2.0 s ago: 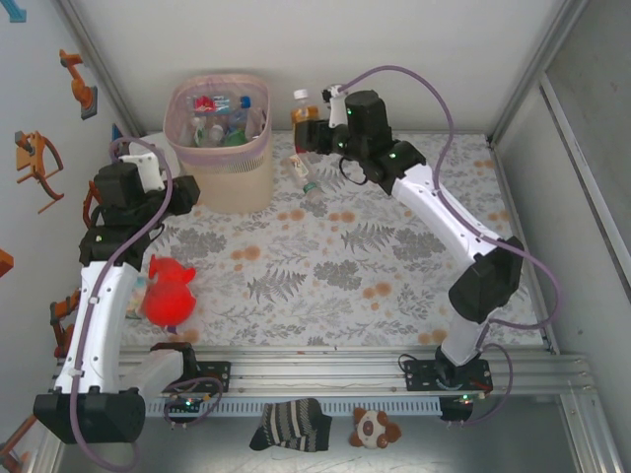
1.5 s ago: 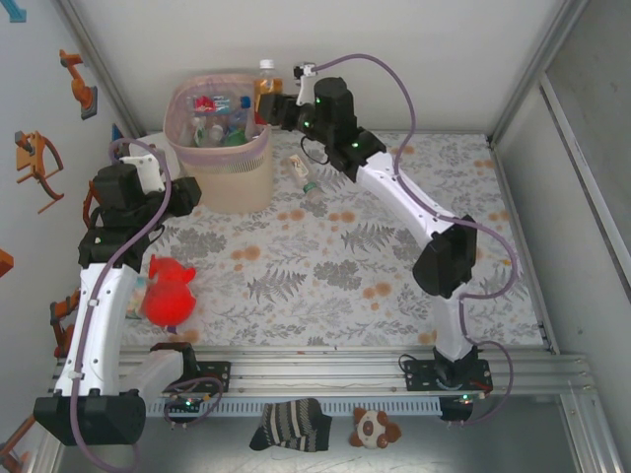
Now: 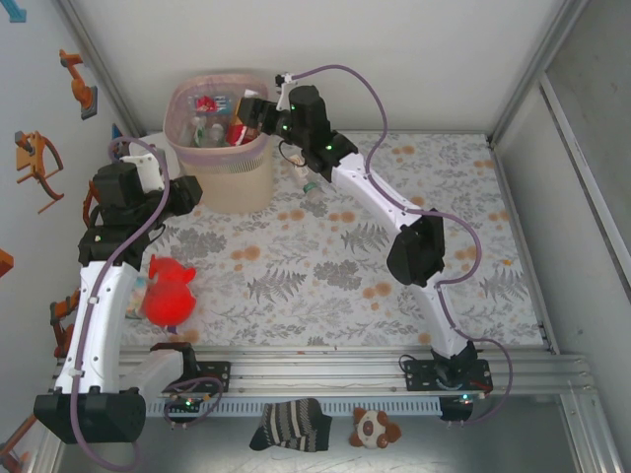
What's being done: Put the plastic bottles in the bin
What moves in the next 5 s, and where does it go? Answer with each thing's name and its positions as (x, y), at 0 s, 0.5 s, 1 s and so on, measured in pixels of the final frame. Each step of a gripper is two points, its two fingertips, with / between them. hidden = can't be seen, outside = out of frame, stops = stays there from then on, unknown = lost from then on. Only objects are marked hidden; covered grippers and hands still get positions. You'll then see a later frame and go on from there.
amber drink bottle with red label and white cap: (244, 119) (232, 116) stops
clear bottle with white and green label: (303, 176) (303, 176) (303, 176) (303, 176) (303, 176) (304, 176) (306, 176) (307, 175) (305, 155) (300, 134) (290, 131)
robot's left gripper: (176, 184)/(190, 179) (177, 180)/(190, 175) (192, 168)/(204, 165) (248, 159)/(261, 159) (248, 159)/(263, 159) (245, 157)/(262, 157) (245, 157)/(262, 157) (240, 156)/(259, 156) (241, 148)/(268, 144) (259, 131)/(283, 124) (264, 113)/(282, 106)
robot's right gripper: (241, 104)/(260, 109) (242, 104)/(262, 108) (263, 105)/(285, 108) (309, 129)/(332, 130) (311, 177)/(332, 168) (305, 191)/(323, 182) (306, 197)/(319, 191) (312, 199)/(322, 194) (319, 170)/(331, 166) (303, 163)/(315, 156) (294, 166)/(305, 157)

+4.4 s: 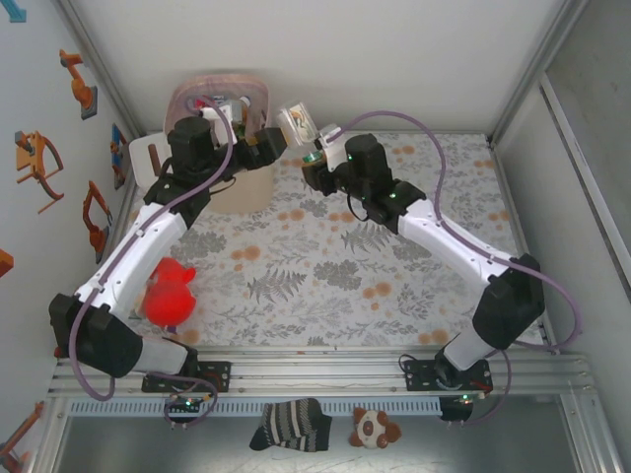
clear bottle with white and green label: (303, 135) (291, 131) (289, 131) (243, 107) (225, 114) (207, 120) (193, 127) (196, 135) (197, 134) (195, 131) (194, 129)
robot's left gripper: (256, 136)/(281, 129) (262, 114)/(282, 107) (267, 112)/(279, 108) (221, 90)/(238, 87) (178, 78)/(202, 80) (157, 87)/(180, 87) (170, 105)/(191, 106) (176, 115)/(196, 115) (169, 110)/(199, 109) (179, 93)/(190, 93) (181, 99)/(192, 99)
robot's right gripper: (306, 165)/(318, 158) (296, 165)/(307, 157) (293, 168)/(306, 157) (298, 165)/(320, 148) (302, 181)/(323, 166) (308, 183)/(329, 168) stops

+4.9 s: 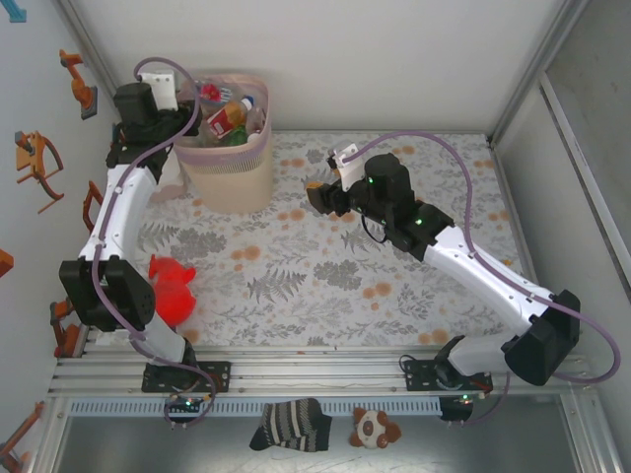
robot's left gripper: (182, 102)/(192, 101) (183, 74)/(196, 74) (192, 75)/(201, 73) (191, 80)/(200, 78) (168, 76)/(181, 74) (188, 162)/(208, 162) (173, 211)/(209, 208) (170, 219)/(203, 215) (179, 223)/(211, 219) stops
robot's right gripper: (310, 184)/(332, 170) (310, 187)/(333, 172) (312, 188)/(334, 174) (314, 187)/(337, 173) (342, 175)/(369, 164) (402, 182)/(437, 179) (427, 200)/(463, 202) (428, 194)/(463, 199) (430, 193)/(465, 198) (427, 227)/(461, 231) (425, 224)/(459, 228)

